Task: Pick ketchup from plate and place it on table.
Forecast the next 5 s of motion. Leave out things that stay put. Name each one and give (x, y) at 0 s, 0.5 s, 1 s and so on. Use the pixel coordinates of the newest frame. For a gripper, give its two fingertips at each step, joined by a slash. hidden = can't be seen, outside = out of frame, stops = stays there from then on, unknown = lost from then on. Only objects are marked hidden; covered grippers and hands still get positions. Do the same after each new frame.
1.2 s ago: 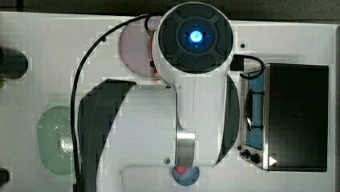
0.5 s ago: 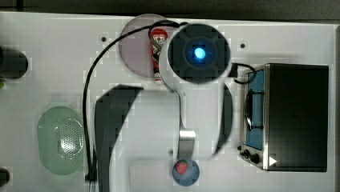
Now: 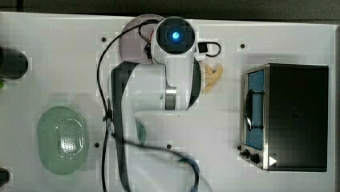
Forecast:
red ketchup bottle: (159, 54) hidden hidden hidden hidden (159, 53) hidden hidden (179, 84) hidden hidden
gripper: (178, 71)/(156, 55) (174, 63)/(151, 57) (175, 62)/(154, 58) (174, 56)/(153, 53) (170, 54)/(152, 52) (169, 52)/(154, 51) (175, 55)/(158, 53) (184, 62)/(163, 59) (190, 99)/(172, 95) (193, 115)/(177, 110) (194, 110)/(173, 102)

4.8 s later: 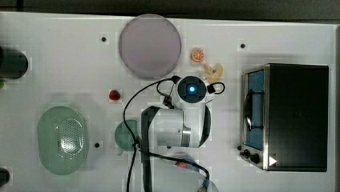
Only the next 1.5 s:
gripper: (194, 112)/(173, 104) (195, 109)/(174, 98) (201, 110)/(180, 89) (214, 96)/(189, 67)

